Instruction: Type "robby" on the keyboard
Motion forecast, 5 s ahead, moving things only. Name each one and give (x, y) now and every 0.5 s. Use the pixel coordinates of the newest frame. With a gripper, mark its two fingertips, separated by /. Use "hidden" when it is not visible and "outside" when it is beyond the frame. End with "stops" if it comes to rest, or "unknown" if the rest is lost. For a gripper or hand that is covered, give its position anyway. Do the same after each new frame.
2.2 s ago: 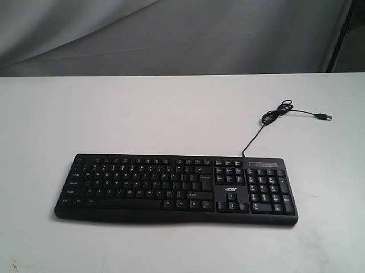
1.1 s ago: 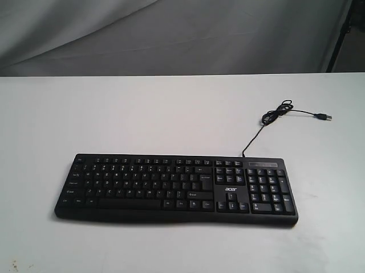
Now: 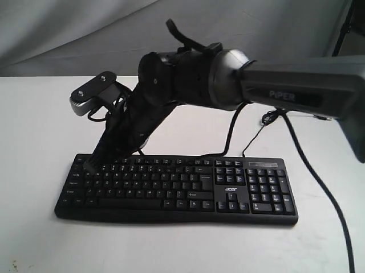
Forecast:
robot's right gripper: (110, 154)/(110, 154) (109, 162)/(109, 162) (113, 168)/(113, 168) (114, 172)/(114, 172) (114, 173)/(114, 173) (119, 165)/(119, 165) (164, 165)/(164, 165) (162, 173)/(162, 173) (157, 168)/(157, 168) (126, 190)/(126, 190) (127, 190)/(127, 190)

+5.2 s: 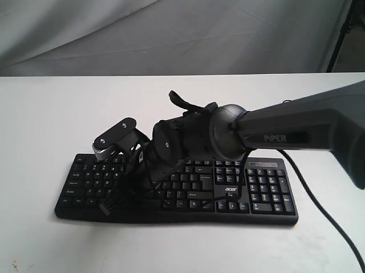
robot's right gripper: (127, 191)/(127, 191) (126, 190)/(126, 190) (134, 158)/(134, 158) (132, 169)/(132, 169) (130, 169)/(130, 169) (131, 174)/(131, 174) (132, 172)/(132, 172) (192, 154)/(192, 154) (321, 166)/(321, 166) outside outside

